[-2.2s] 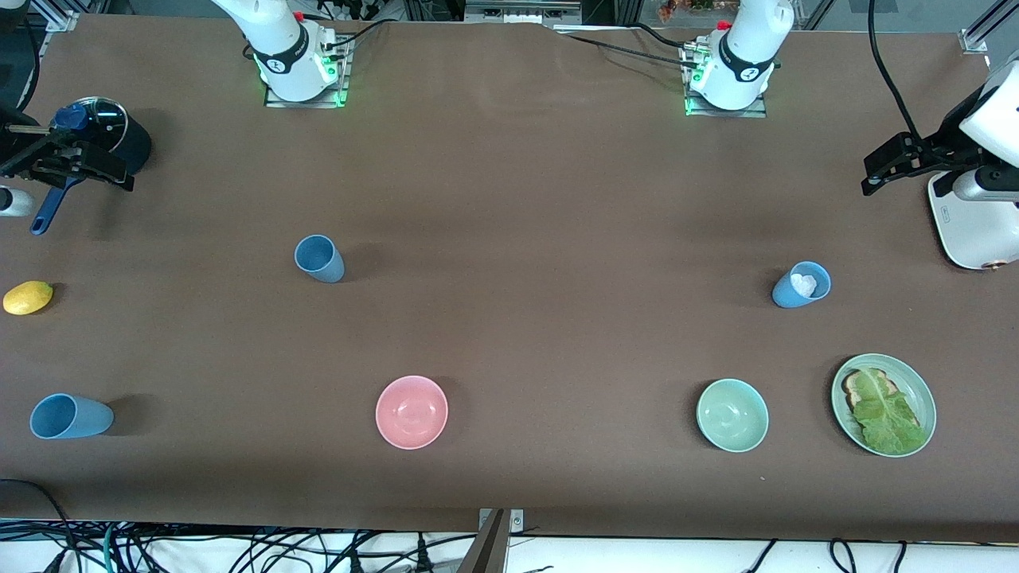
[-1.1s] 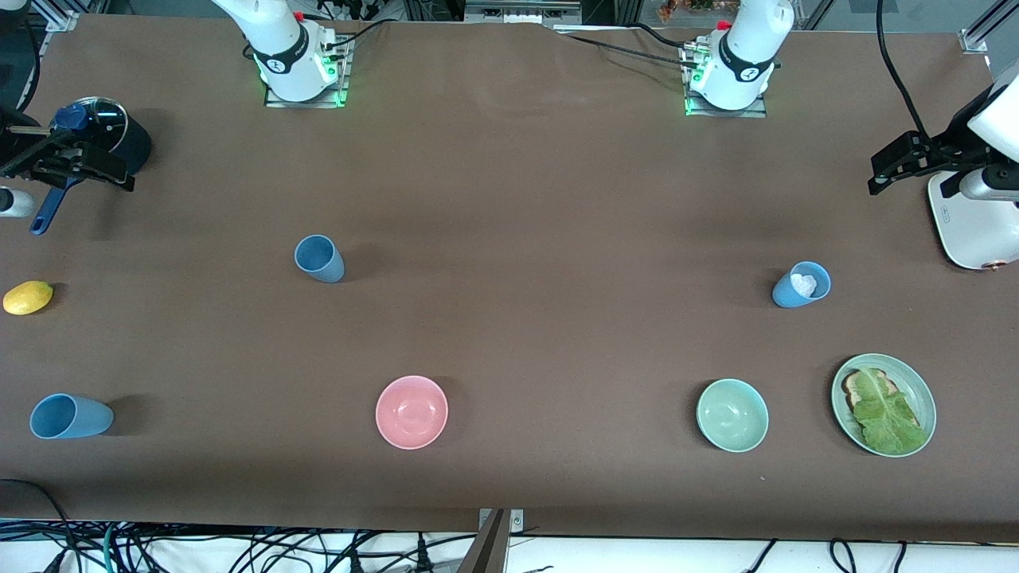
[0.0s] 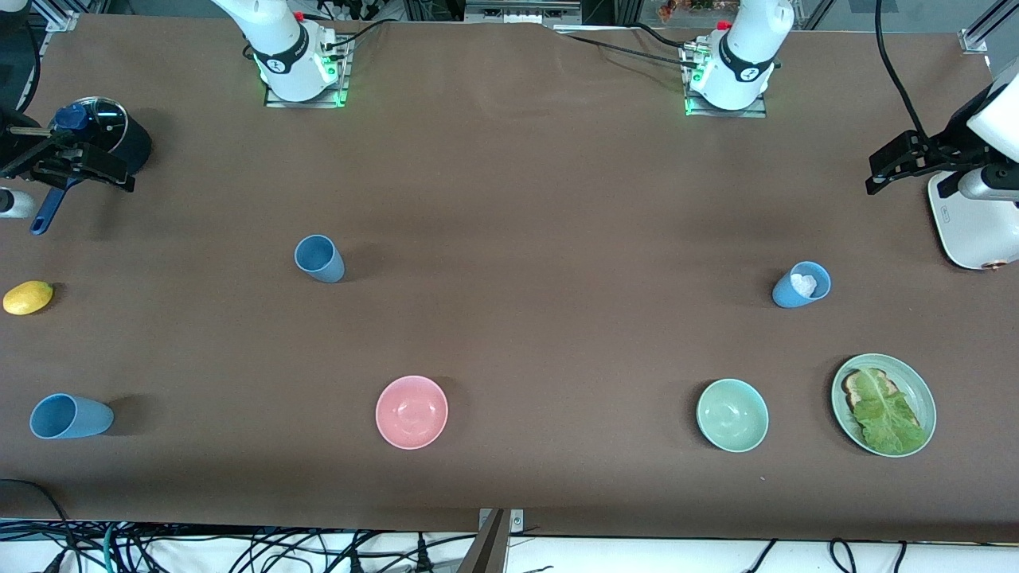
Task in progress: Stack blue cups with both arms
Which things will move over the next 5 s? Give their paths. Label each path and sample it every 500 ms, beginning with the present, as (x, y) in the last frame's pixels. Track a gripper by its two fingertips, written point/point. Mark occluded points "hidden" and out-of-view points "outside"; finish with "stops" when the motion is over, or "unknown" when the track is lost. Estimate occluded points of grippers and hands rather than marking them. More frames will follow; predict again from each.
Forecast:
robot's left gripper: (871, 187)/(938, 190) (871, 187)/(938, 190) (871, 188)/(938, 190) (870, 189)/(937, 191) (870, 189)/(937, 191) (870, 189)/(937, 191) (870, 189)/(937, 191) (870, 189)/(937, 192) (859, 232)/(922, 235) (843, 275)/(902, 277) (837, 314)/(893, 317)
robot's right gripper: (69, 184)/(130, 187) (69, 184)/(130, 187) (69, 184)/(131, 187) (69, 184)/(131, 187) (69, 184)/(131, 187) (69, 184)/(131, 187) (69, 184)/(131, 187) (69, 184)/(131, 187) (69, 184)/(131, 187) (69, 184)/(131, 187) (122, 206)/(180, 205)

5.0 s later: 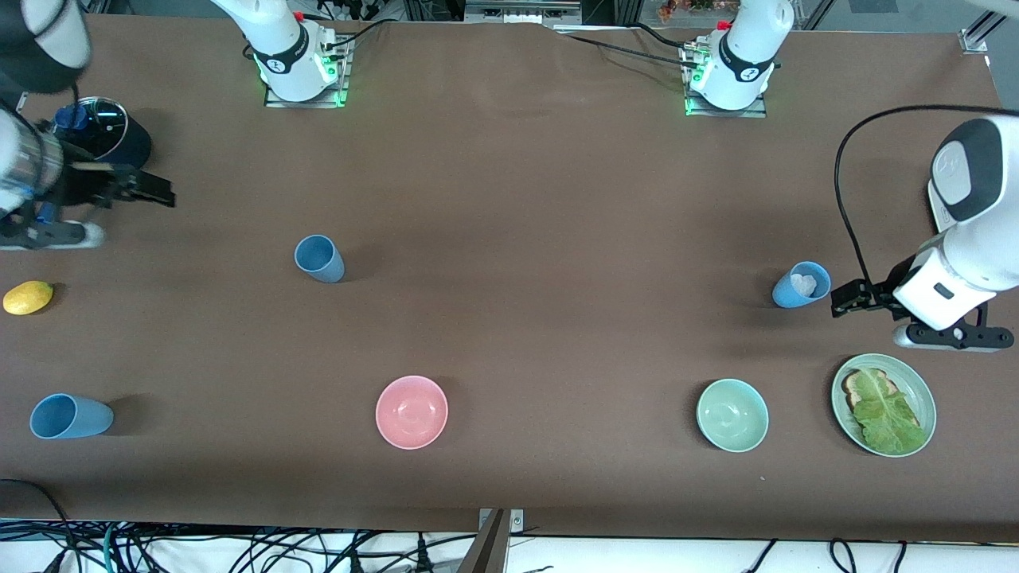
empty blue cup: (320, 258) (320, 258) (320, 258) (320, 258) (320, 258) (320, 258) (314, 257) (299, 252) (294, 247) (298, 244) (303, 242)
robot's left gripper: (837, 310)/(894, 313) (847, 337)/(901, 342) (830, 343)/(880, 351) (820, 332)/(867, 342) (816, 316)/(862, 328) (816, 304)/(861, 318) (829, 295)/(875, 310) (825, 282)/(868, 296) (816, 273)/(858, 287) (807, 270)/(848, 285) (810, 281)/(853, 294)
robot's right gripper: (112, 202)/(171, 202) (201, 239)/(256, 239) (289, 251)/(337, 254) (302, 257)/(346, 260) (315, 260)/(358, 262) (328, 262)/(355, 263) (332, 257)/(334, 257) (305, 248)/(308, 248) (316, 240)/(319, 240) stops

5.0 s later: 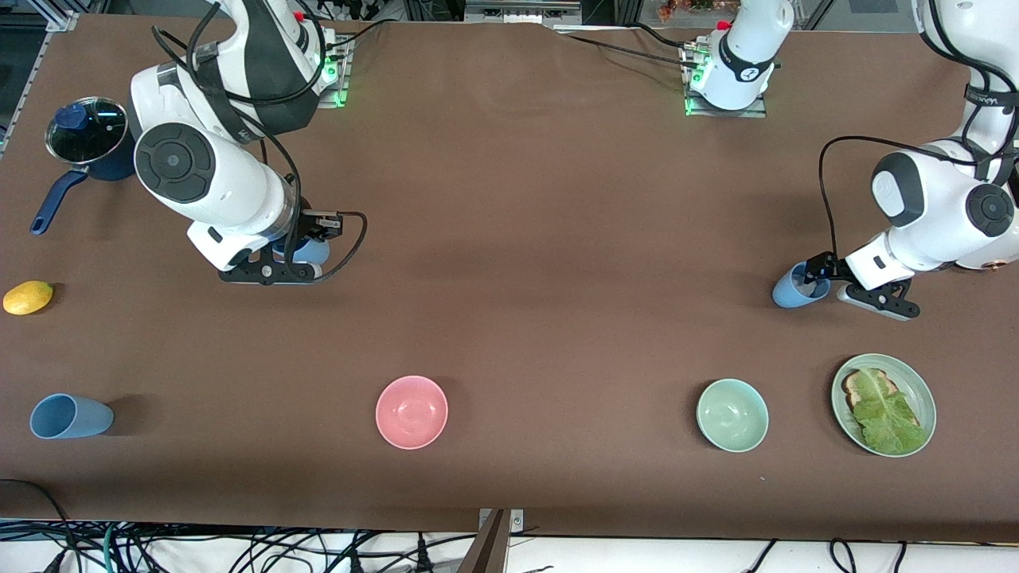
blue cup with white contents: (801, 285) (802, 284) (804, 285) (802, 288) (753, 285) (704, 282) (649, 279) (584, 275) (539, 279) (531, 291) (529, 293)
robot's left gripper: (810, 280)/(853, 294) (809, 285)/(842, 296) (822, 291)/(825, 292) (823, 296)/(825, 297) (802, 299)/(805, 299) (740, 294)/(743, 295) (653, 271)/(656, 271) (587, 263)/(590, 262) (553, 277)/(555, 276) (544, 289)/(547, 288) (542, 289)/(545, 288)

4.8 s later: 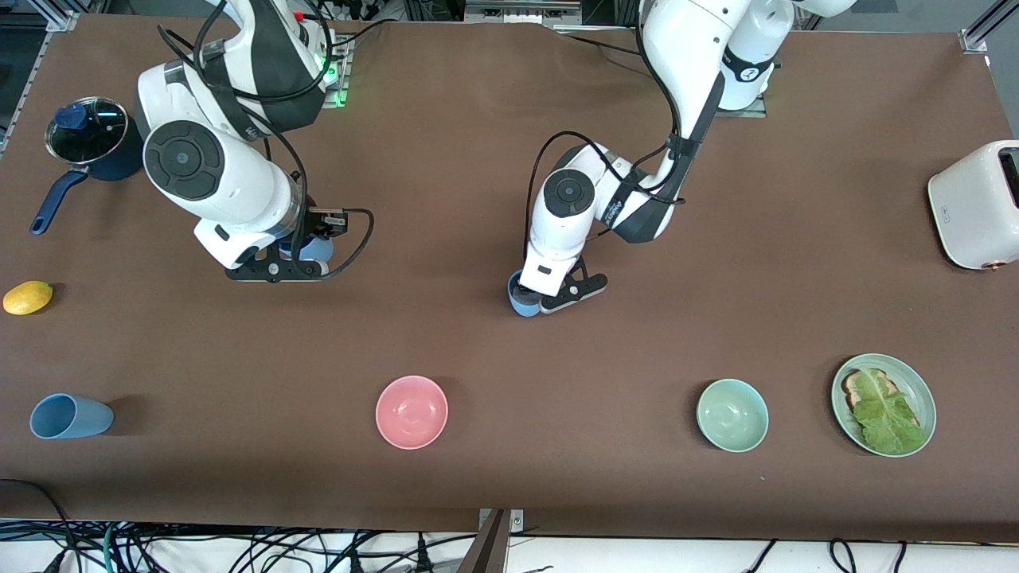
empty blue cup: (307, 240) (312, 238) (352, 243) (413, 253) (468, 263) (508, 273) (525, 279) stops
robot's left gripper: (542, 289)/(544, 288) (540, 292)/(547, 290) (530, 297)/(554, 287) (543, 291)/(578, 274) (605, 286)/(648, 267) (698, 286)/(750, 275) (788, 286)/(844, 287) (860, 280)/(918, 292) (870, 279)/(930, 295) stops
robot's right gripper: (321, 236)/(324, 236) (326, 234)/(329, 234) (358, 235)/(361, 235) (432, 252)/(435, 253) (486, 276)/(489, 277) (523, 276)/(526, 277) (537, 272)/(540, 273) stops

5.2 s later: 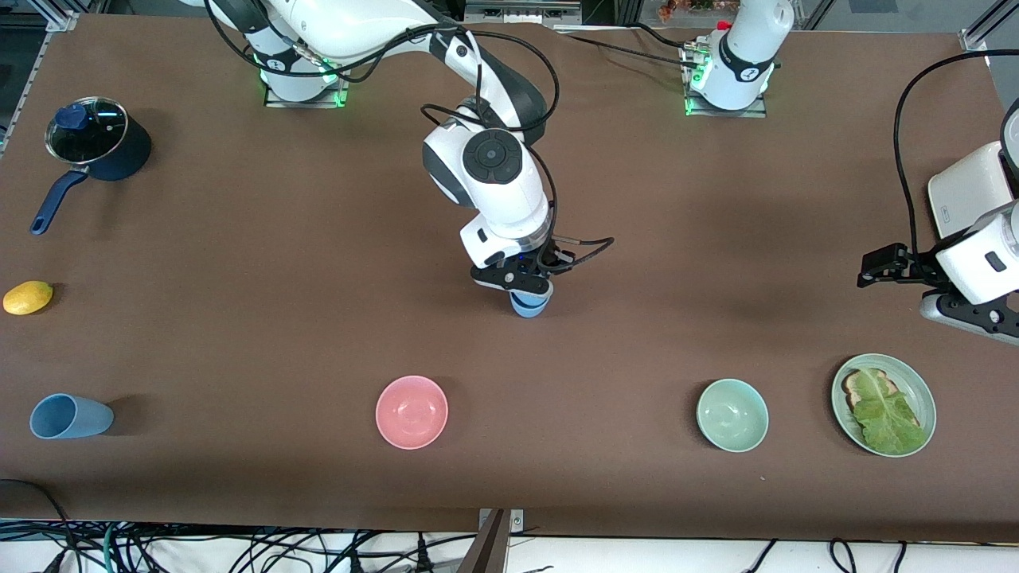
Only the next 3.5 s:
robot's left gripper: (863, 281)/(923, 299) (879, 280)/(944, 298) (875, 277)/(937, 283) (869, 266)/(931, 264) (876, 263)/(938, 260) (873, 247)/(935, 245) (867, 228)/(928, 226) (868, 226)/(929, 225)
robot's right gripper: (542, 276)/(546, 277) (524, 283)/(555, 287) (464, 277)/(514, 278) (382, 281)/(435, 278) (277, 278)/(333, 275) (163, 241)/(219, 242) (93, 183)/(154, 186) (69, 175)/(129, 181)

